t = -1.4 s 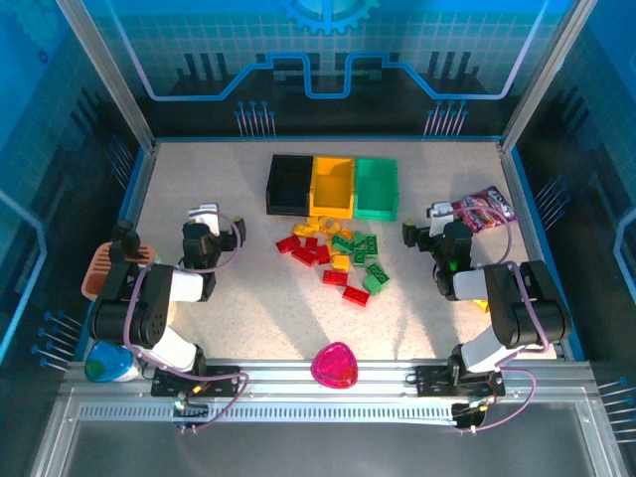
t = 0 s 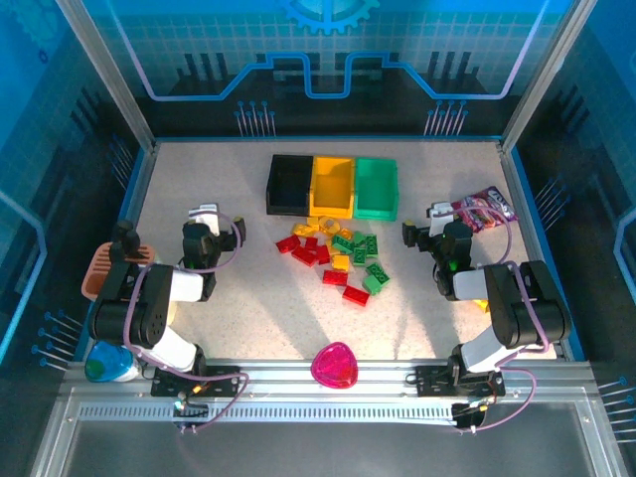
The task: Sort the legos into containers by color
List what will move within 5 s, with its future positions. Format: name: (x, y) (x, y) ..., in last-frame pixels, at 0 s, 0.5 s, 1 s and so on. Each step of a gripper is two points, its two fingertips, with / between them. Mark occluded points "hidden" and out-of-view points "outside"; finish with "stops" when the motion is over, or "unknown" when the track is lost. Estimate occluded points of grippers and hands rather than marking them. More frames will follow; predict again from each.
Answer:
robot's left gripper: (202, 221)/(236, 219) (202, 221)/(236, 219) (202, 221)/(236, 219) (192, 201)/(227, 194) (233, 195)/(259, 190) (253, 185)/(270, 181) (263, 189)/(275, 186) (266, 192)/(277, 190) (260, 181)/(283, 176) (254, 184)/(280, 180) (263, 242)/(286, 239)
robot's right gripper: (410, 221)/(444, 217) (410, 221)/(444, 217) (409, 222)/(443, 217) (407, 198)/(443, 196) (398, 213)/(424, 218) (389, 206)/(407, 209) (390, 197)/(396, 198) (390, 188)/(393, 188) (381, 188)/(403, 189) (385, 179)/(410, 180) (365, 227)/(386, 224)

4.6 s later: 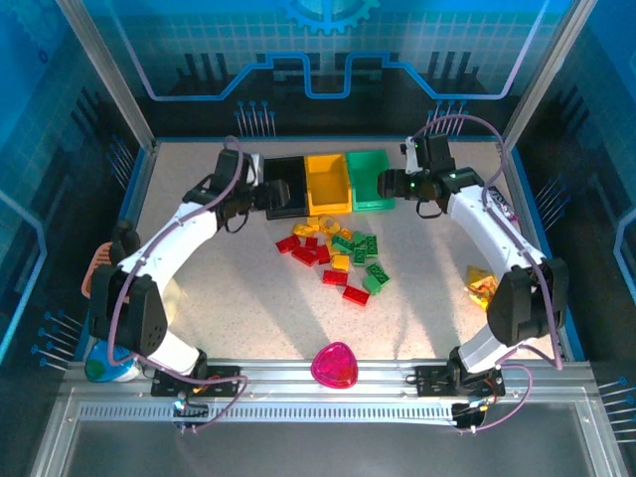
green lego brick: (343, 244) (343, 244) (343, 244) (343, 244) (344, 245) (355, 232) (370, 200) (370, 184) stops
robot's left gripper: (258, 196)/(283, 193) (263, 248)/(285, 245) (264, 260)/(284, 256) (260, 259)/(280, 256) (257, 262)/(278, 258) (256, 262)/(277, 258) (258, 258)/(279, 255) (265, 263)/(286, 261) (282, 273)/(303, 276) (322, 276)/(341, 288) (329, 275)/(350, 290)
robot's right gripper: (383, 185)/(408, 186) (362, 235)/(382, 231) (334, 252)/(355, 243) (327, 248)/(348, 238) (334, 244)/(343, 239) (339, 231)/(345, 229) (372, 183)/(377, 183) (359, 162)/(377, 162) (363, 190)/(387, 188) (370, 213)/(396, 210) (374, 223)/(399, 220)

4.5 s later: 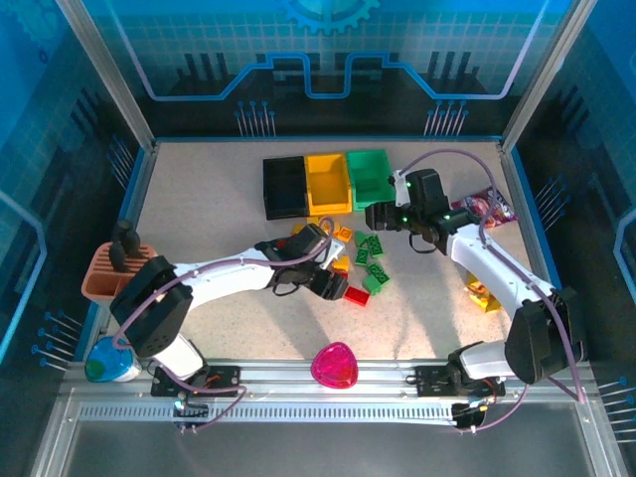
long red lego brick: (356, 295) (356, 295) (356, 295) (356, 295) (355, 297) (355, 298) (340, 272) (303, 203) hidden (288, 194) (284, 192)
robot's left gripper: (322, 276)/(341, 288) (330, 275)/(350, 291) (348, 280)/(361, 304) (353, 285)/(359, 312) (353, 285)/(357, 309) (355, 297)/(356, 307) (348, 288)/(351, 297) (303, 212)/(311, 215) (284, 193)/(294, 193) (266, 186)/(296, 186) (238, 229)/(269, 227)
robot's right gripper: (370, 214)/(396, 210) (374, 223)/(399, 220) (374, 237)/(400, 232) (382, 234)/(408, 231) (384, 238)/(408, 237) (387, 236)/(411, 235) (392, 233)/(415, 234) (388, 236)/(411, 239) (385, 240)/(408, 242) (364, 245)/(389, 240) (328, 242)/(350, 234)

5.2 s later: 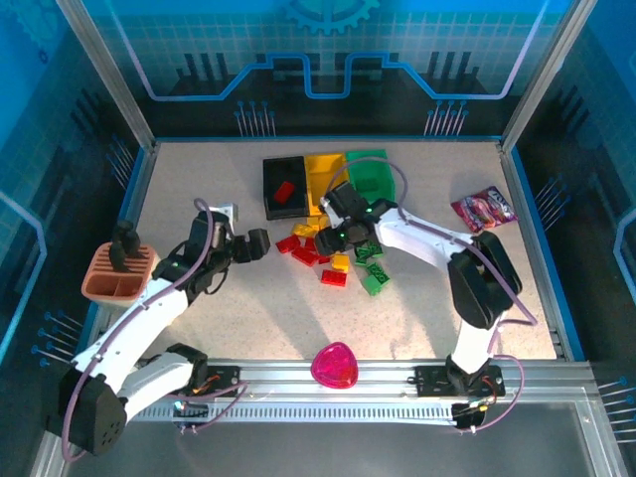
red lego brick: (323, 254) hidden hidden hidden hidden (290, 201) (289, 200) (289, 200) (289, 200) hidden hidden
robot's left gripper: (232, 240)/(263, 236) (228, 251)/(258, 246) (225, 252)/(255, 246) (225, 252)/(254, 246) (225, 261)/(254, 255) (227, 265)/(255, 260) (251, 268)/(280, 268) (269, 241)/(294, 244) (273, 243)/(296, 247) (277, 241)/(298, 246) (284, 250)/(295, 253)
robot's right gripper: (323, 247)/(340, 241) (317, 259)/(333, 252) (318, 258)/(328, 254) (316, 247)/(324, 243) (293, 198)/(302, 195) (284, 192)/(306, 183) (298, 203)/(321, 192) (325, 221)/(348, 212) (337, 230)/(359, 223) (343, 233)/(365, 228) (344, 236)/(366, 232)

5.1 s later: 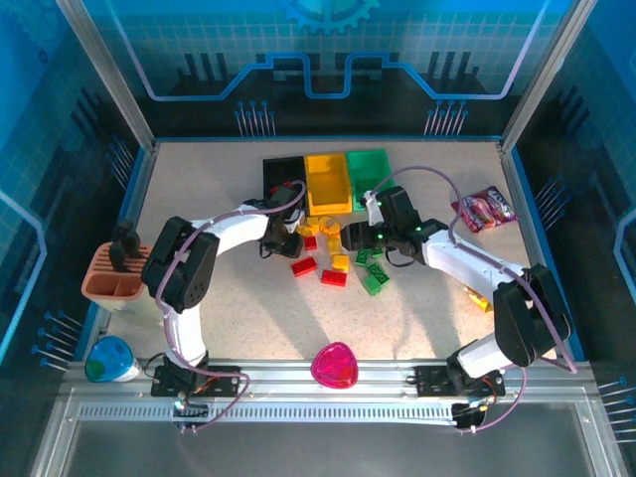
robot's left gripper: (284, 250)/(294, 253) (277, 227)/(287, 229) (266, 189)/(295, 191) (247, 204)/(276, 203) (239, 252)/(266, 246) (229, 277)/(253, 264) (228, 276)/(251, 264) (225, 276)/(247, 263) (222, 272)/(245, 260) (224, 269)/(247, 258) (254, 273)/(279, 270)
robot's right gripper: (345, 237)/(366, 233) (349, 243)/(370, 239) (352, 247)/(373, 243) (332, 253)/(353, 245) (298, 267)/(322, 246) (292, 280)/(318, 261) (293, 277)/(319, 262) (296, 277)/(313, 266) (272, 217)/(290, 206) (270, 196)/(299, 181) (292, 204)/(323, 187)

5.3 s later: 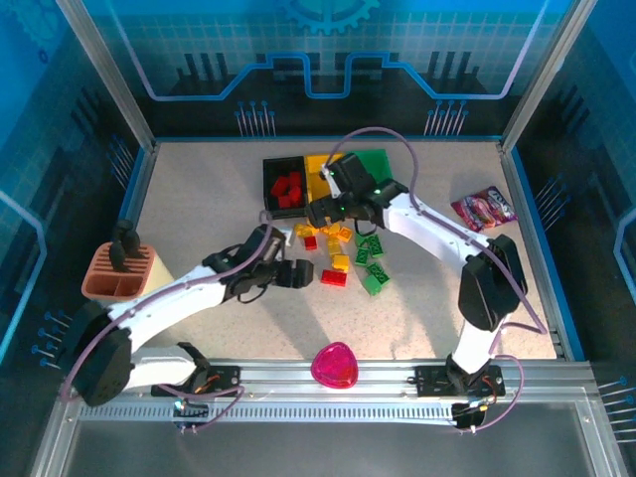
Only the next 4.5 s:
long red lego brick: (334, 278) (334, 278) (334, 278) (334, 278) hidden hidden (284, 183) hidden (281, 182) (281, 182)
robot's left gripper: (282, 268)/(308, 272) (319, 264)/(346, 273) (319, 269)/(345, 279) (322, 273)/(342, 281) (319, 263)/(337, 269) (280, 210)/(299, 210) (270, 173)/(288, 170) (273, 176)/(301, 171) (293, 225)/(316, 227) (298, 245)/(317, 246)
robot's right gripper: (315, 213)/(347, 200) (355, 216)/(389, 210) (370, 226)/(404, 224) (372, 229)/(406, 228) (376, 232)/(409, 232) (378, 239)/(412, 239) (379, 239)/(413, 239) (381, 241)/(415, 241) (379, 244)/(411, 245) (379, 248)/(412, 249)

